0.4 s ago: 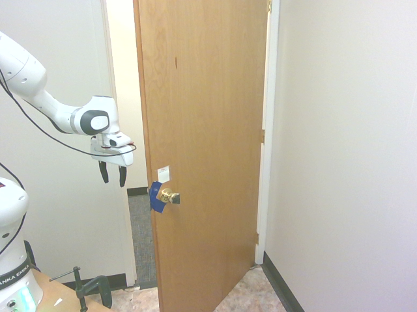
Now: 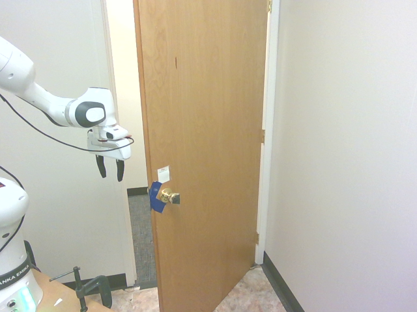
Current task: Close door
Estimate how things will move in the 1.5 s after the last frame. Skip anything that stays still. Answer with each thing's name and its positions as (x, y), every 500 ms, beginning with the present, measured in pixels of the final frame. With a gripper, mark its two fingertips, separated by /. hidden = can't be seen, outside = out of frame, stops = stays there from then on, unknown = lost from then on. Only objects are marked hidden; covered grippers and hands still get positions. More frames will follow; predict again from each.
robot gripper: (104, 177)/(120, 181) (111, 160)/(125, 166) (136, 162)/(149, 168) (161, 164)/(173, 171)

